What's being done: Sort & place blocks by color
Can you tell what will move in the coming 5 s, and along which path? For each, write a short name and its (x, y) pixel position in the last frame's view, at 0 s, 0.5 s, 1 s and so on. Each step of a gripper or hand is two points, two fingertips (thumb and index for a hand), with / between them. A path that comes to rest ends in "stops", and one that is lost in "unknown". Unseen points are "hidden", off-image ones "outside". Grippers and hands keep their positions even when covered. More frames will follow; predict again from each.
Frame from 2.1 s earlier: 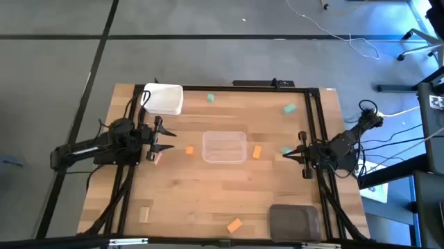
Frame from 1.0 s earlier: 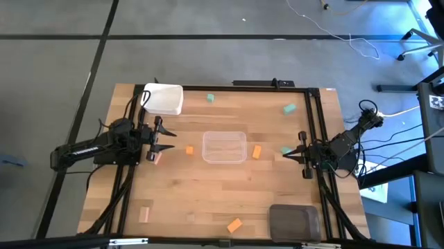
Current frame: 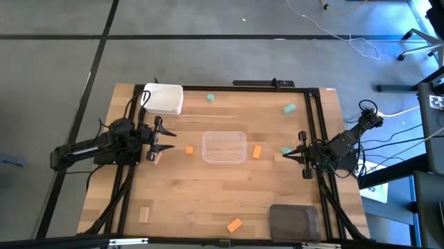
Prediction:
robot's left gripper: (177, 137)/(174, 147) (177, 134)/(175, 144) (168, 124)/(169, 133) (177, 135)/(177, 143) (179, 141)/(178, 149) (182, 137)/(183, 145) (186, 143)/(185, 151) (189, 146)/(188, 154) (191, 148)/(190, 156) (189, 151)/(189, 156) (190, 140)/(191, 145)

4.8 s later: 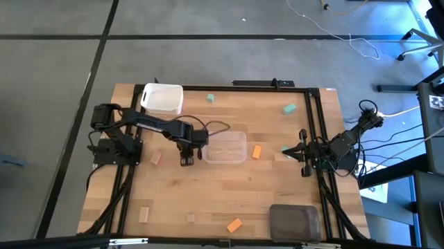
robot's left gripper: (190, 148)/(190, 153) (186, 121)/(189, 126) (171, 96)/(176, 98) (166, 98)/(171, 99) (166, 96)/(173, 97) (171, 91)/(179, 93) (183, 83)/(190, 86) (190, 93)/(197, 97) (194, 106)/(199, 111) (196, 119)/(200, 126) (191, 116)/(194, 124)
robot's right gripper: (282, 152)/(282, 152) (286, 149)/(286, 148) (287, 146)/(287, 145) (284, 149)/(284, 148) (283, 149)/(284, 149) (283, 149)/(283, 149) (283, 144)/(284, 143) (283, 143)/(285, 133) (297, 142)/(301, 132) (290, 152)/(298, 146) (286, 157)/(293, 150)

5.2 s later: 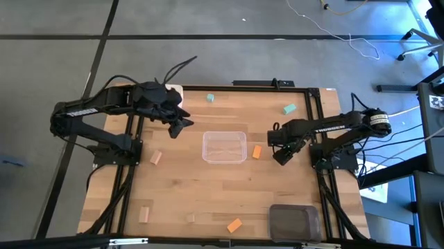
teal rectangular block: hidden hidden (288, 151) hidden (249, 131) (227, 139) hidden hidden hidden (228, 153) (228, 153)
robot's left gripper: (190, 116)/(194, 123) (191, 115)/(195, 122) (191, 115)/(195, 122) (191, 115)/(195, 122) (191, 115)/(195, 122) (191, 115)/(195, 122) (185, 121)/(188, 129) (185, 122)/(188, 129) (181, 115)/(185, 123) (181, 88)/(188, 92) (199, 85)/(206, 87)
robot's right gripper: (288, 156)/(295, 149) (286, 154)/(292, 148) (285, 153)/(289, 149) (276, 146)/(279, 142) (244, 135)/(245, 130) (227, 147)/(227, 141) (227, 153)/(227, 148) (228, 155)/(228, 149) (227, 149)/(226, 141) (234, 127)/(234, 118) (249, 114)/(249, 104)

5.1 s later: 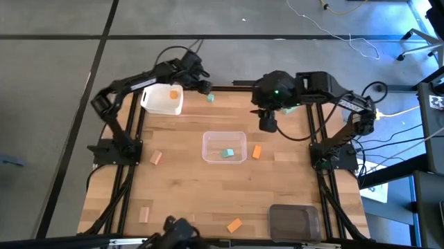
robot's left gripper: (202, 87)/(209, 90) (205, 95)/(211, 97) (207, 93)/(213, 95) (208, 96)/(214, 98) (208, 96)/(212, 98) (211, 102)/(212, 103) (210, 95)/(211, 95) (208, 92)/(210, 94) (211, 96)/(214, 97) (217, 97)/(219, 98) (219, 89)/(221, 95)
robot's right gripper: (251, 112)/(252, 102) (255, 106)/(256, 97) stops

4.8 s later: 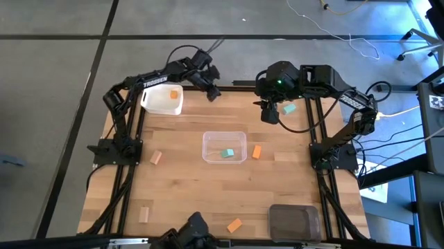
small teal cube: hidden hidden (214, 94) (213, 95) (210, 99) (209, 102) (209, 103) (209, 104) hidden hidden hidden
hand on the left: outside outside (190, 217)/(193, 204) (193, 217)/(196, 205) (192, 220)/(193, 209) (193, 224)/(192, 213) (193, 226)/(193, 216) (194, 228)/(191, 220) outside outside outside
robot's left gripper: (220, 91)/(221, 94) (219, 85)/(219, 94) (214, 84)/(210, 93) (218, 90)/(212, 98) (213, 95)/(208, 102) (209, 99)/(205, 107) (210, 101)/(207, 109) (209, 104)/(207, 108) (205, 104)/(204, 108) (215, 120)/(213, 125) (218, 141)/(216, 146)
robot's right gripper: (254, 104)/(255, 94) (254, 104)/(255, 94) (254, 104)/(255, 94) (254, 104)/(255, 94) (254, 104)/(255, 94) (254, 104)/(255, 94) (254, 104)/(255, 94) (254, 104)/(255, 94) (254, 103)/(254, 94) (252, 117)/(251, 107) (255, 118)/(254, 109)

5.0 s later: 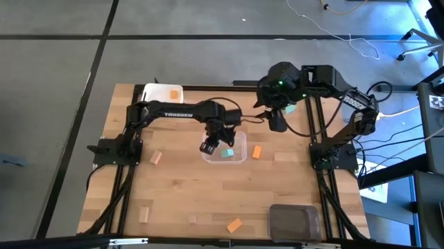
robot's left gripper: (218, 141)/(216, 146) (218, 142)/(216, 148) (220, 141)/(217, 147) (218, 124)/(217, 132) (216, 102)/(215, 110) (213, 90)/(213, 98) (213, 90)/(213, 98) (213, 90)/(213, 98) (213, 89)/(213, 97) (208, 83)/(209, 90) (208, 82)/(209, 90)
robot's right gripper: (255, 118)/(254, 109) (260, 120)/(258, 110) (256, 117)/(254, 108) (270, 108)/(274, 100) (280, 104)/(285, 98) (287, 110)/(290, 103) (291, 112)/(294, 106) (290, 113)/(290, 107) (291, 112)/(290, 105) (288, 114)/(287, 108) (284, 119)/(282, 112)

